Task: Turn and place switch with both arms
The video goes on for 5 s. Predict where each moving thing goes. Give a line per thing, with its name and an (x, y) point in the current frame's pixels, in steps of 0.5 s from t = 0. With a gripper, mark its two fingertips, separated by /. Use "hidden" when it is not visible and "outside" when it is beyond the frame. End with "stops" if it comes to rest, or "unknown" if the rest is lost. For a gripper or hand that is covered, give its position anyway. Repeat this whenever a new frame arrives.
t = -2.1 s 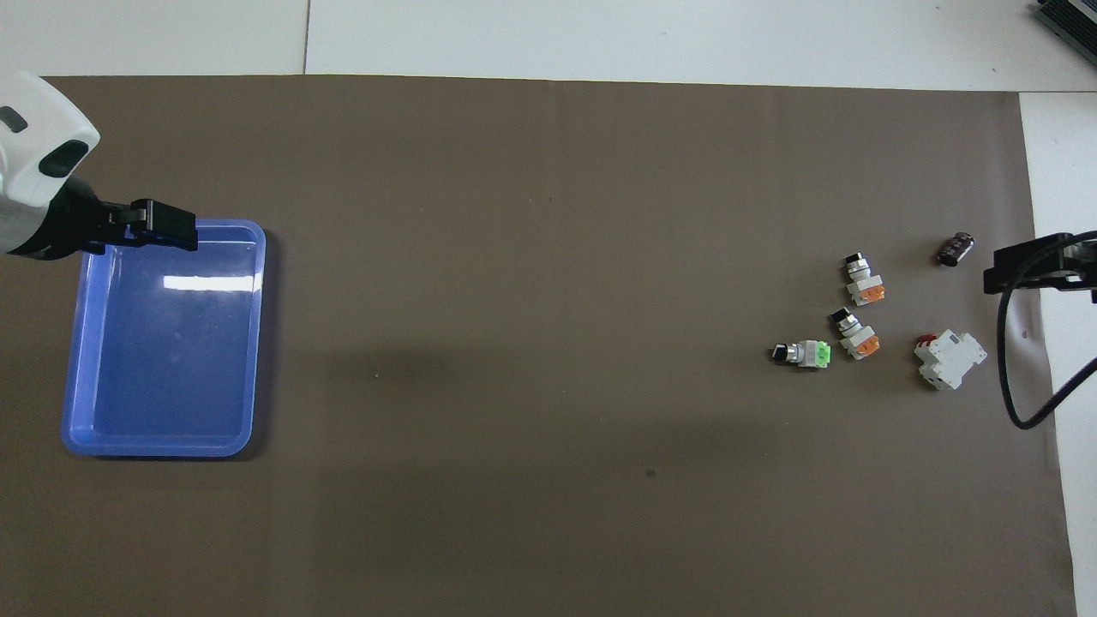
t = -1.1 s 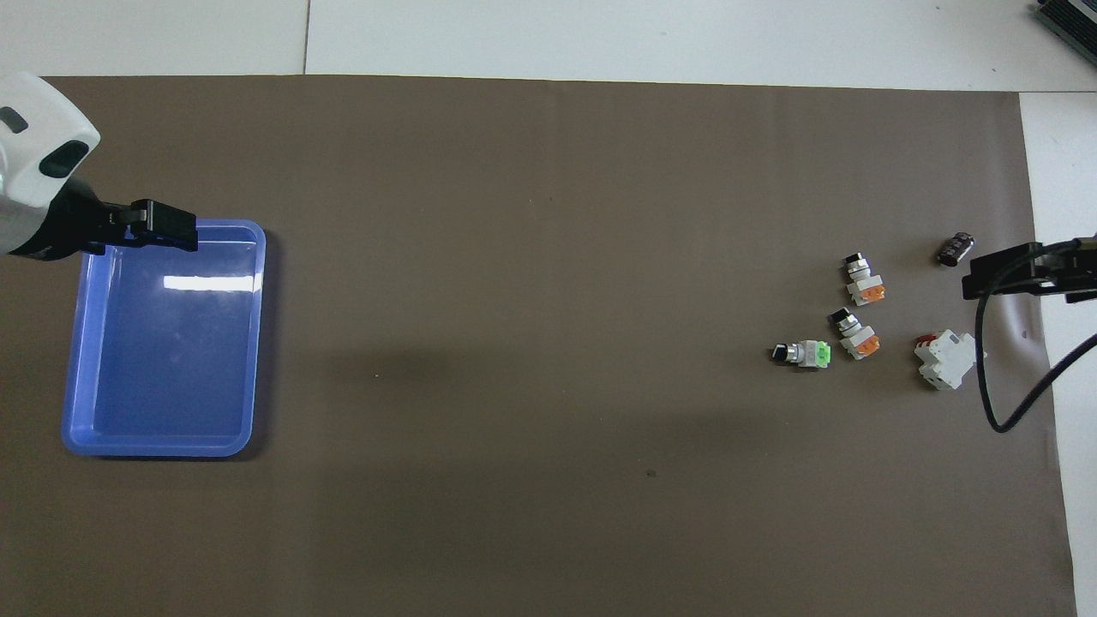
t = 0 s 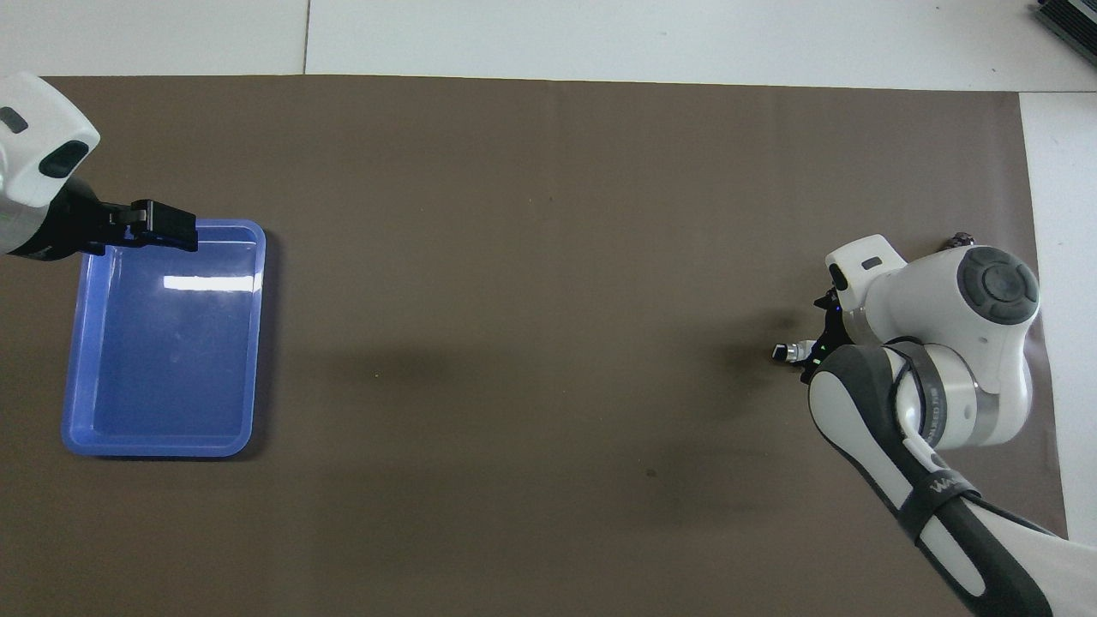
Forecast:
green and white rotary switch: (802, 353) (802, 353) (802, 353) (794, 351) (750, 339) (652, 314) (539, 287) (466, 293) (456, 298) stops
robot's left gripper: (190, 240)/(104, 244) (190, 240)/(104, 244) (190, 240)/(104, 244) (190, 240)/(104, 244) (190, 240)/(104, 244) (190, 240)/(104, 244) (190, 240)/(104, 244) (195, 240)/(108, 243) (215, 247)/(132, 252) (283, 244)/(220, 252) (369, 261)/(321, 257)
robot's right gripper: (818, 306)/(800, 363) (810, 322)/(802, 379) (823, 323)/(820, 373) (815, 336)/(814, 361) (772, 324)/(771, 350) (663, 302)/(661, 331) (555, 274)/(549, 305) (487, 276)/(479, 310) (477, 284)/(469, 317) stops

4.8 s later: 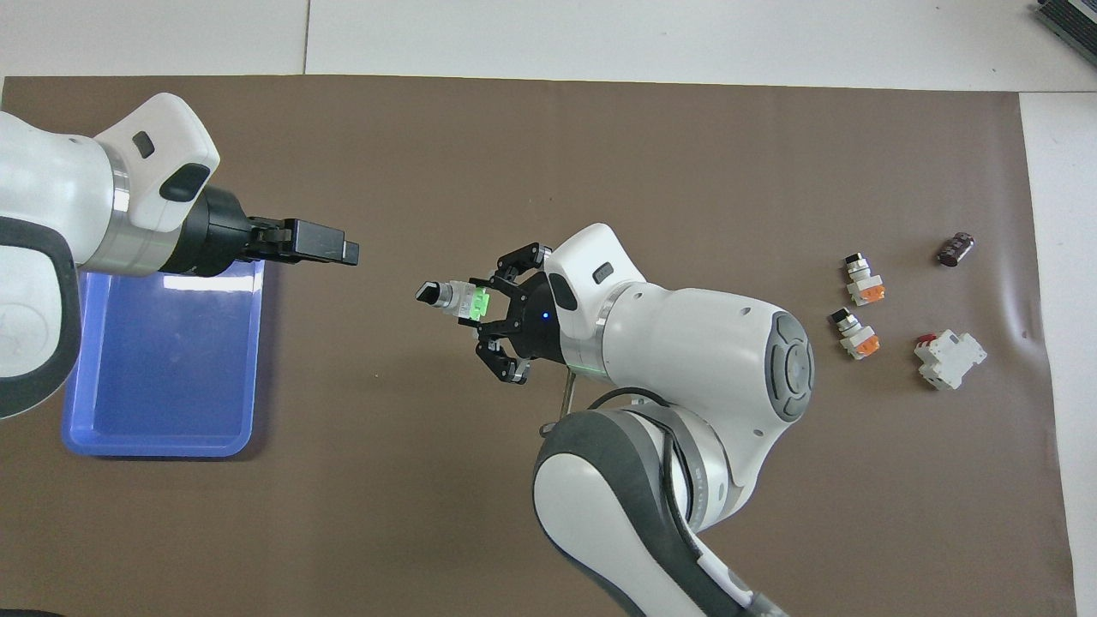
robot's left gripper: (350, 252)/(294, 252) (383, 265)/(346, 259) (400, 278)/(374, 269) (421, 289)/(401, 280) (429, 294)/(412, 285) (436, 298)/(421, 289) (432, 294)/(428, 291) (433, 293)/(429, 291) (440, 291)/(434, 293) (447, 287)/(441, 292) (447, 286)/(443, 293)

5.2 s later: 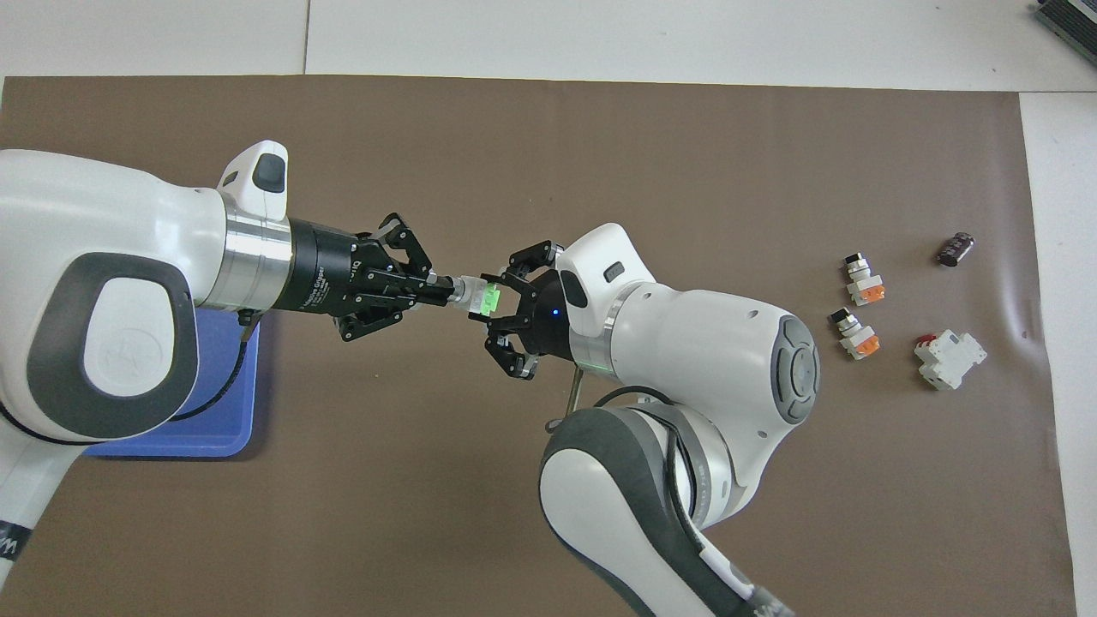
green and white rotary switch: (464, 293) (463, 294) (462, 292) (436, 282) (357, 270) (240, 274) (164, 301) (119, 315) (105, 330) (103, 342) (101, 347)
robot's left gripper: (446, 286)/(443, 293) (447, 283)/(445, 292) (445, 279)/(444, 288) (430, 275)/(429, 284) (347, 258)/(346, 267) (222, 264)/(219, 271) (146, 293)/(141, 298) (92, 310)/(87, 313) (84, 327)/(78, 330) (89, 338)/(82, 341) (83, 346)/(77, 348)
robot's right gripper: (485, 280)/(476, 312) (485, 281)/(476, 313) (486, 273)/(474, 311) (497, 248)/(471, 327) (695, 172)/(653, 240) (854, 158)/(796, 213) (954, 204)/(870, 222) outside/(1002, 245) (1080, 282)/(983, 270) (1083, 291)/(986, 279) (1084, 286)/(986, 280)

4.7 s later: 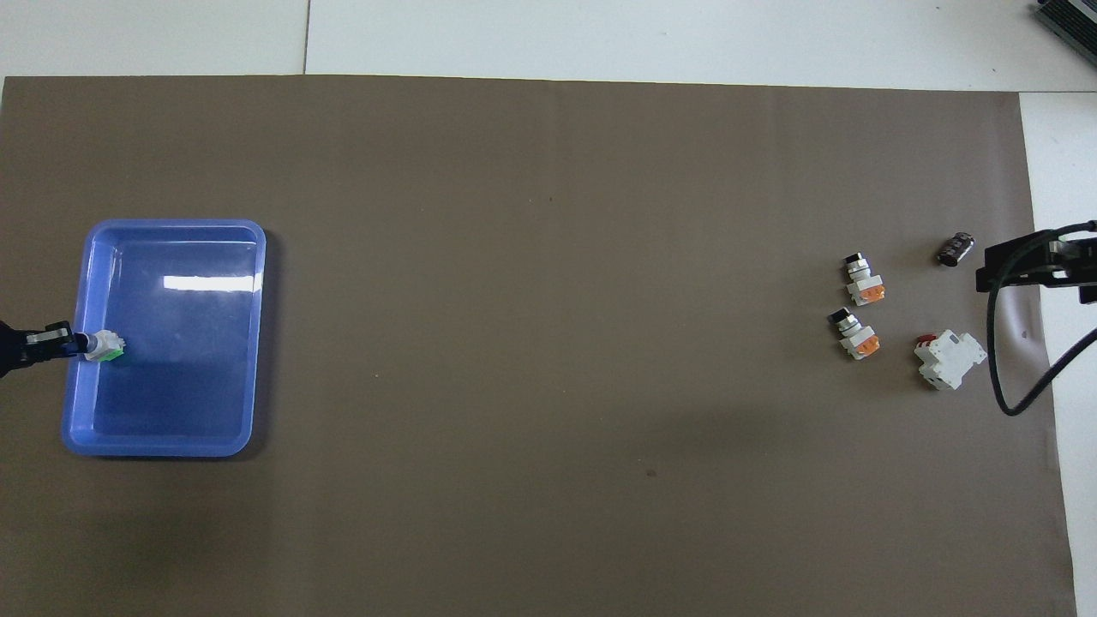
robot's left gripper: (80, 343)/(73, 345) (83, 346)/(77, 348) (85, 344)/(77, 346) (83, 331)/(61, 338) (101, 285)/(73, 290) (165, 264)/(130, 261) (165, 260)/(127, 256) (142, 275)/(75, 267) (135, 265)/(38, 254) stops

